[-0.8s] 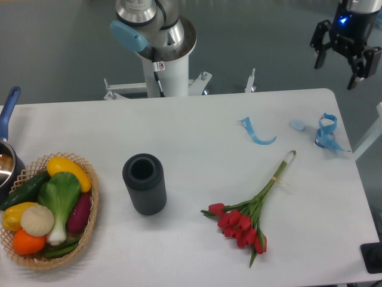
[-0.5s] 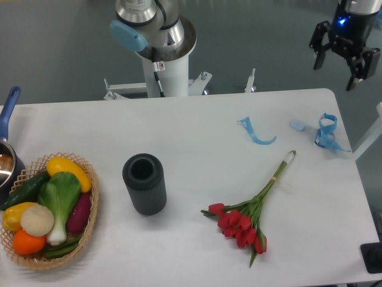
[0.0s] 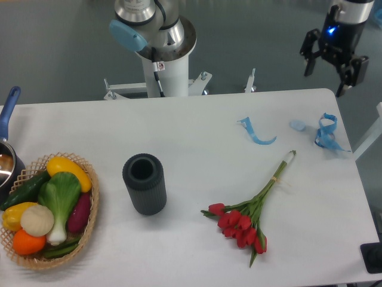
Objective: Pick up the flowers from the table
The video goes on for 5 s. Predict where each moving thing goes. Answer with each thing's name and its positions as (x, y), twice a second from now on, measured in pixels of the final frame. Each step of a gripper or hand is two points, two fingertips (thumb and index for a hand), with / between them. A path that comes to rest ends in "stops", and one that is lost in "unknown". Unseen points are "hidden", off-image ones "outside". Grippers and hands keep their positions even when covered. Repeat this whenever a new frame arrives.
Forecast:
red tulip bouquet: (249, 213) (249, 213) (249, 213) (249, 213) (249, 213) (249, 213) (248, 212) (247, 210) (242, 204) (230, 191) (226, 169)
dark ribbed cylindrical vase: (144, 184) (144, 184) (144, 184) (135, 197) (132, 201) stops
human hand: outside outside (133, 210)/(178, 194) (123, 222)/(163, 202) outside outside outside outside outside outside outside
gripper: (340, 93)/(311, 74) (311, 130)/(283, 111) (296, 169)/(268, 150) (285, 188)/(258, 170) (276, 212)/(248, 195) (274, 209)/(247, 192) (267, 206)/(242, 189) (261, 203)/(248, 194) (262, 197)/(254, 191) (248, 180)/(238, 175) (237, 164)/(225, 158)

